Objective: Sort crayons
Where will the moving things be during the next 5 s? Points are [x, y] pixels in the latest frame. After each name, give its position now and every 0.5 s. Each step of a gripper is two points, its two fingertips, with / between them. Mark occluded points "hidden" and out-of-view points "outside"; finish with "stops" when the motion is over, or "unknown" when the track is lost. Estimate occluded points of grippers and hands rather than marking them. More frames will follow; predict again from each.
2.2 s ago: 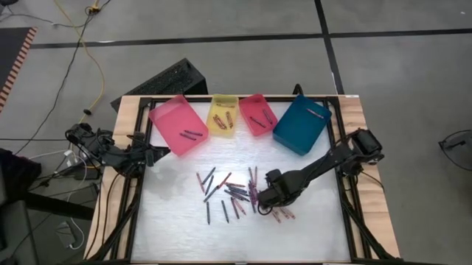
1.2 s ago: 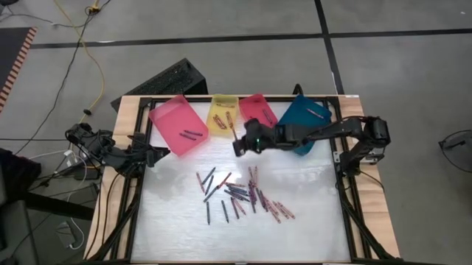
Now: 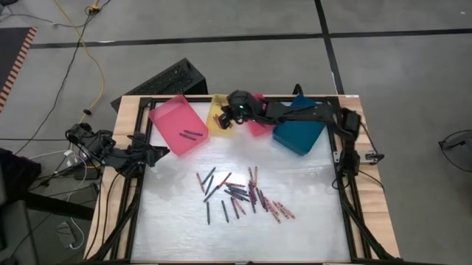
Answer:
orange crayon: [222, 107] hidden hidden hidden [221, 120] stops
robot's left gripper: [168, 148]/[170, 150] [168, 148]/[170, 150] [168, 148]/[170, 150] [168, 148]/[170, 150] [168, 148]/[170, 150] [168, 148]/[170, 150] [170, 154]/[173, 156] [172, 159]/[174, 160] stops
robot's right gripper: [222, 109]/[222, 109] [221, 115]/[221, 114] [224, 117]/[225, 117] [221, 122]/[223, 120] [245, 148]/[247, 145] [258, 181]/[261, 178] [259, 194]/[261, 191] [251, 196]/[253, 193] [251, 194]/[254, 191] [251, 187]/[256, 184] [259, 196]/[264, 192]

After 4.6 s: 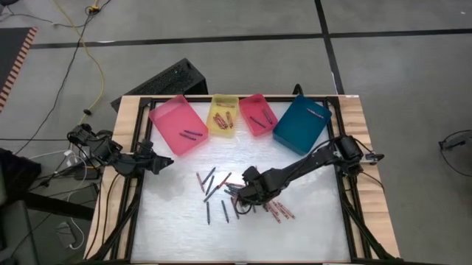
purple crayon: hidden hidden hidden hidden hidden [211, 150] [199, 127] [192, 120] [192, 122] stops
purple crayon: [264, 201] [264, 201] [290, 205] [325, 219] [333, 225] stops
orange crayon: [271, 205] [273, 206] [282, 204] [296, 199] [309, 197] [320, 196] [328, 194] stops
red-orange crayon: [281, 210] [281, 210] [286, 208] [300, 206] [314, 203] [326, 200] [334, 198] stops
red crayon: [287, 211] [287, 211] [290, 209] [308, 206] [324, 203] [335, 200] stops
robot's right gripper: [251, 189]/[256, 185] [259, 196]/[264, 192] [261, 191]/[261, 190] [260, 187]/[260, 187] [240, 177]/[240, 177] [209, 146]/[209, 146] [197, 121]/[197, 121] [189, 117]/[189, 116] [189, 119]/[191, 118] [207, 124]/[209, 120] [258, 156]/[262, 153]

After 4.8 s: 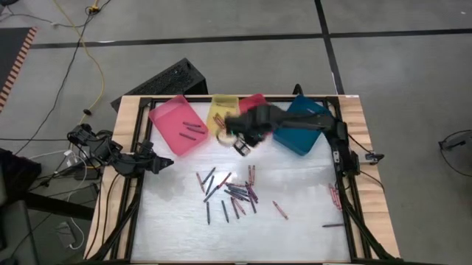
orange crayon: [332, 194] [332, 194] [332, 194] hidden hidden hidden hidden [299, 185] [293, 183] [290, 182] [288, 181]
red-orange crayon: [336, 198] [336, 198] [336, 198] hidden hidden hidden hidden [309, 197] [308, 196] [307, 196] [304, 195]
red crayon: [339, 199] [339, 199] [339, 199] [339, 199] [339, 199] hidden hidden hidden hidden [308, 202] [308, 202]
robot's right gripper: [253, 140]/[256, 137] [285, 177]/[289, 174] [325, 190]/[325, 190] [340, 199]/[340, 199] [340, 201]/[340, 201] [333, 201]/[333, 201] [338, 199]/[338, 199] [342, 203]/[342, 203] [336, 203]/[336, 203] [338, 221]/[338, 221] [339, 226]/[339, 226]

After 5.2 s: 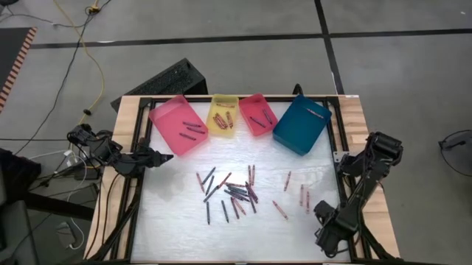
purple crayon: hidden hidden hidden hidden hidden hidden [209, 131] [195, 135] [188, 137] [184, 140] [181, 142]
robot's right gripper: [337, 224]/[338, 223] [332, 232]/[336, 222] [333, 232]/[335, 226] [326, 233]/[326, 233] [294, 222]/[294, 222] [235, 167]/[235, 167] [205, 128]/[205, 128] [193, 128]/[194, 127] [194, 131]/[196, 128] [213, 150]/[216, 147] [194, 174]/[196, 171]

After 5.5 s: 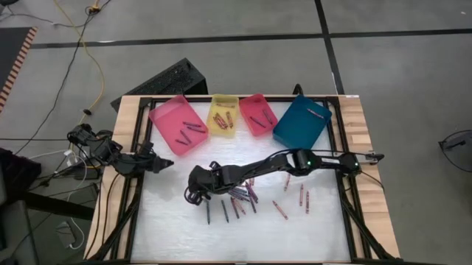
robot's right gripper: [195, 185]/[199, 179] [195, 181]/[200, 176] [202, 178]/[203, 178] [198, 169]/[199, 169] [242, 132]/[242, 132] [289, 120]/[289, 119] [305, 136]/[305, 136] [307, 133]/[307, 133] [302, 132]/[307, 132] [287, 160]/[291, 159] [301, 203]/[306, 202]

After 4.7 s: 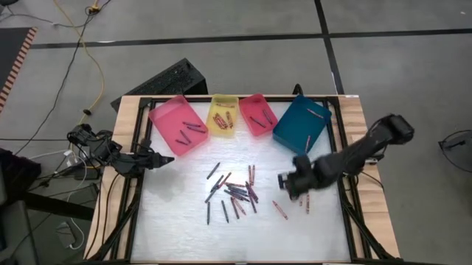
red-orange crayon: [302, 195] hidden hidden hidden hidden hidden hidden hidden [292, 193] stops
robot's right gripper: [289, 180]/[294, 180] [302, 206]/[308, 205] [308, 202]/[314, 202] [307, 203]/[312, 202] [309, 203]/[310, 203] [308, 204]/[308, 204] [296, 206]/[296, 206] [274, 178]/[274, 178] [277, 147]/[278, 147] [307, 126]/[307, 126] [303, 124]/[303, 124]

